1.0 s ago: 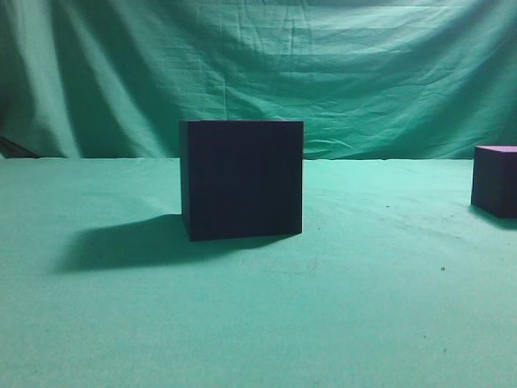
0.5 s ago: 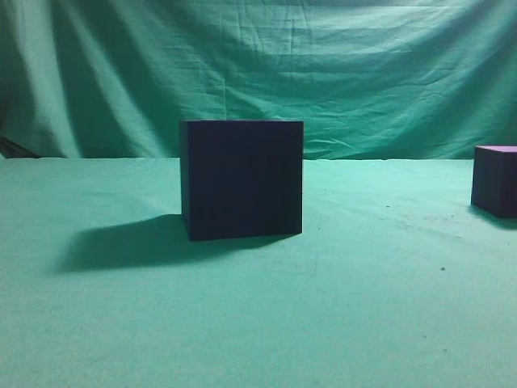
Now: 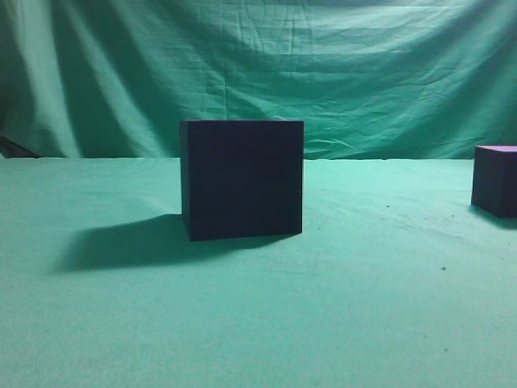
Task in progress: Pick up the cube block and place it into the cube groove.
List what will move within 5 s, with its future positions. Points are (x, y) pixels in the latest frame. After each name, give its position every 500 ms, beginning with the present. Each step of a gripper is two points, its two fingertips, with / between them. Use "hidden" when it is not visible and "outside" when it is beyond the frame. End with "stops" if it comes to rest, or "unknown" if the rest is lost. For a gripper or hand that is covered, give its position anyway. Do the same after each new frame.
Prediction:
small purple cube block: (507, 181) (507, 181) (507, 181) (507, 181) (507, 181) (507, 181) (506, 177) (414, 49) (325, 61) (236, 79) (247, 86)
purple robot gripper: outside outside outside outside (508, 105)/(515, 101) (475, 159)/(515, 155) (482, 164)/(515, 161) (379, 39)/(452, 32) (287, 47)/(363, 40) (196, 61)/(273, 55) (205, 67)/(283, 61)

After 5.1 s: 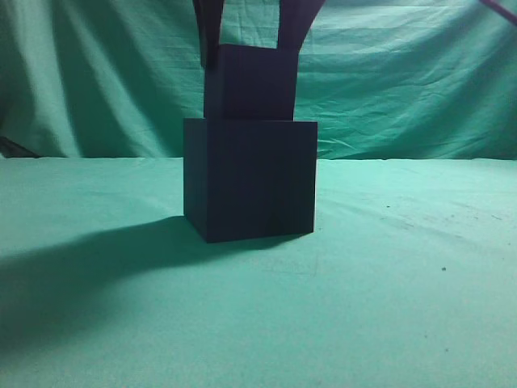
small purple cube block: (251, 87) (259, 92) (266, 95) hidden hidden hidden hidden hidden hidden hidden hidden
large dark box with cube groove: (250, 179) (259, 180) (267, 181) stops
purple robot gripper: (208, 69)/(287, 62) (215, 76)/(295, 68) (222, 78)/(302, 71) (227, 61)/(307, 61) outside outside outside outside outside outside outside

